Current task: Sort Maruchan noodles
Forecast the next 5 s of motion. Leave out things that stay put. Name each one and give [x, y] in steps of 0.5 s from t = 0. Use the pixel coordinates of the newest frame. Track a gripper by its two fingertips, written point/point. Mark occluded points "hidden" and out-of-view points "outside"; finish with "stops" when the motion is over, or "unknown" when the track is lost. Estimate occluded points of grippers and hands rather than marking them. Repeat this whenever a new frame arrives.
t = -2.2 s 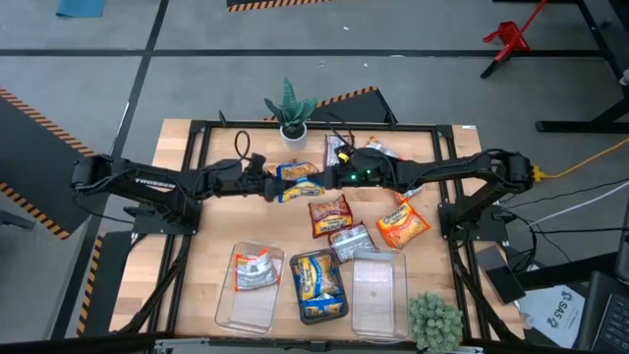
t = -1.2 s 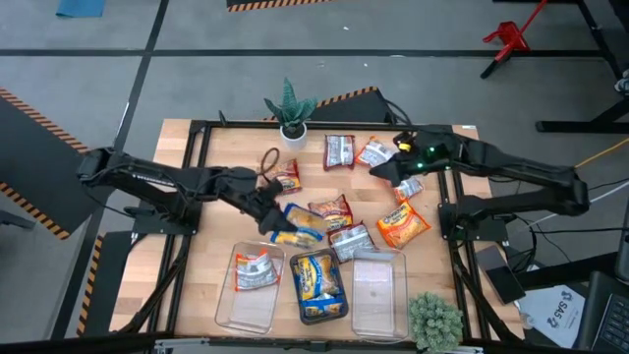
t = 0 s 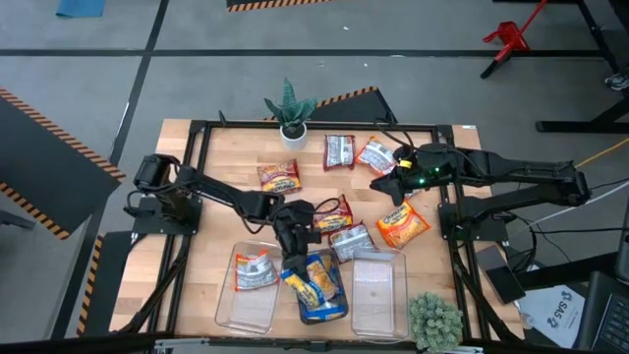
orange noodle packet: [403, 225] [403, 225] [403, 225] [403, 225] [403, 225] [403, 225] [403, 225] [403, 225] [401, 226] [399, 227] [387, 208]
robot's left gripper: [308, 279]/[308, 282] [316, 270]/[316, 277] [314, 267]/[315, 273] [318, 251]/[319, 255] [318, 216]/[314, 219] [266, 147]/[256, 161] [258, 113]/[261, 128] [271, 118]/[275, 130] [279, 121]/[284, 132] stops
robot's right gripper: [370, 186]/[372, 183] [370, 187]/[372, 184] [368, 188]/[370, 185] [366, 188]/[368, 185] [364, 181]/[367, 177] [343, 182]/[347, 177] [370, 182]/[385, 173] [401, 203]/[418, 195] [399, 223]/[414, 215] [397, 219]/[401, 216] [386, 203]/[386, 203]

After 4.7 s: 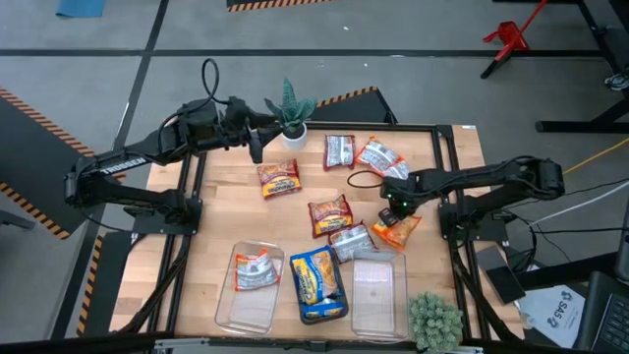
orange noodle packet: [397, 226] [380, 197] [347, 175] [343, 175] [342, 176] [340, 178] [328, 193] [279, 238] [247, 276] [243, 295] [244, 303]
robot's left gripper: [279, 118]/[284, 128] [284, 136]/[289, 144] [314, 155]/[317, 166] [330, 166]/[332, 178] [337, 175]/[338, 186] [338, 178]/[338, 183] [328, 187]/[329, 190] [272, 233]/[273, 236] [240, 272]/[241, 276] [241, 288]/[240, 292] [241, 296]/[240, 301]
robot's right gripper: [395, 215]/[396, 214] [375, 191]/[375, 191] [353, 170]/[353, 170] [346, 169]/[346, 169] [344, 170]/[344, 170] [341, 173]/[342, 172] [355, 172]/[356, 169] [376, 158]/[378, 155] [372, 160]/[374, 157] [372, 163]/[374, 161] [372, 166]/[374, 163]

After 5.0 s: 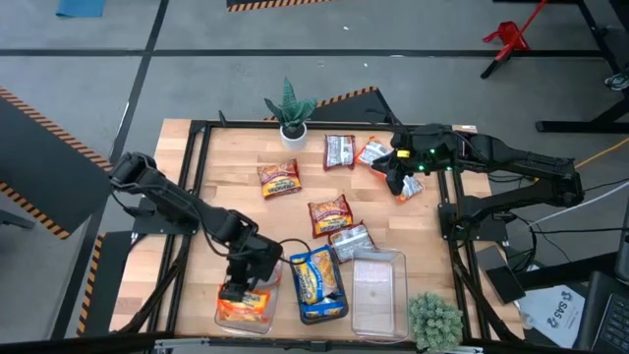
orange noodle packet: [403, 183] [403, 183] [403, 183] [403, 183] [403, 183] [405, 183] [395, 179] [370, 171] [346, 162] [331, 159] [324, 159]
robot's left gripper: [241, 297]/[240, 301] [243, 300]/[241, 304] [245, 299]/[241, 305] [256, 272]/[254, 280] [282, 188]/[285, 195] [290, 179]/[292, 186] [290, 175]/[292, 183] [293, 171]/[295, 179] [306, 158]/[305, 163] [304, 166]/[298, 170] [308, 162]/[299, 170]
robot's right gripper: [372, 167]/[374, 164] [374, 169]/[376, 166] [374, 169]/[376, 166] [374, 166]/[376, 163] [389, 163]/[399, 153] [387, 188]/[402, 176] [397, 189]/[408, 182] [390, 188]/[391, 187] [344, 164]/[344, 163] [324, 157]/[324, 157] [325, 157]/[325, 157]

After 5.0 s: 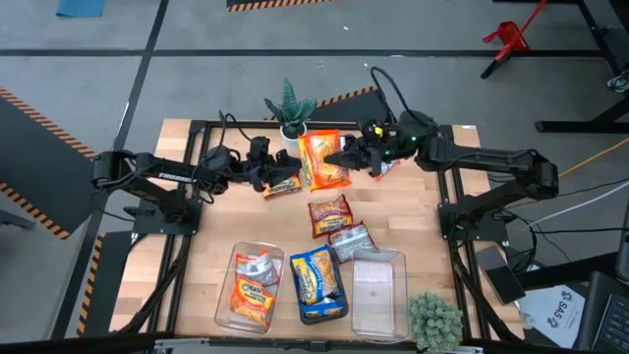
orange noodle packet: [324, 159] [316, 158] [312, 159] [312, 165] [310, 189] [285, 238] [255, 259] stops
robot's left gripper: [307, 163]/[299, 170] [312, 160]/[302, 170] [316, 166]/[308, 174] [315, 167]/[311, 171] [314, 198]/[310, 199] [290, 249]/[289, 251] [249, 269]/[251, 273] [247, 267]/[247, 270] [252, 265]/[251, 269] [255, 264]/[252, 269] [239, 258]/[237, 265]
robot's right gripper: [325, 158]/[325, 158] [315, 158]/[315, 157] [314, 159]/[314, 158] [320, 167]/[315, 163] [342, 174]/[341, 169] [354, 182]/[354, 175] [354, 182]/[355, 174] [353, 178]/[355, 171] stops

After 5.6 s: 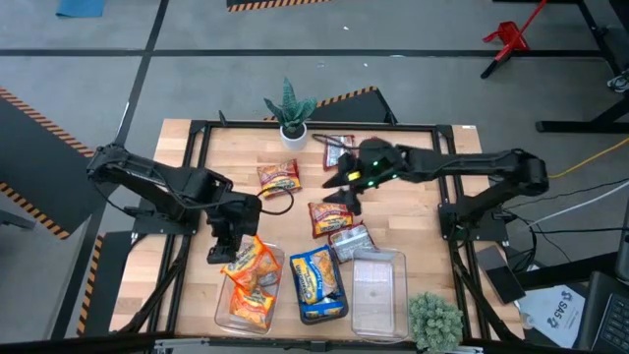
robot's left gripper: [237, 251]/[235, 260] [244, 242]/[243, 252] [242, 241]/[241, 252] stops
robot's right gripper: [323, 200]/[324, 187] [281, 221]/[280, 208] [262, 241]/[261, 229] [259, 240]/[260, 229] [257, 241]/[258, 230] [256, 241]/[256, 232] [258, 239]/[258, 239] [257, 243]/[257, 243] [269, 257]/[269, 257] [257, 247]/[258, 233] [253, 246]/[255, 232]

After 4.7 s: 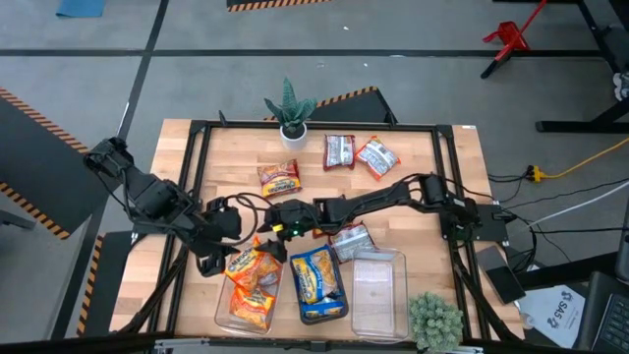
robot's left gripper: [239, 240]/[239, 252] [241, 237]/[242, 249] [243, 235]/[243, 247] [245, 230]/[246, 242] [245, 230]/[246, 242] [240, 238]/[241, 250] [237, 245]/[237, 257] [237, 244]/[238, 256] [239, 245]/[241, 256] [244, 248]/[246, 260] [243, 268]/[246, 278]
robot's right gripper: [255, 249]/[257, 233] [254, 245]/[255, 235] [255, 243]/[255, 242] [257, 240]/[257, 240] [268, 254]/[268, 254] [269, 266]/[270, 264] [265, 261]/[266, 260] [255, 261]/[255, 261] [257, 261]/[257, 261] [260, 252]/[260, 252] [280, 229]/[280, 229]

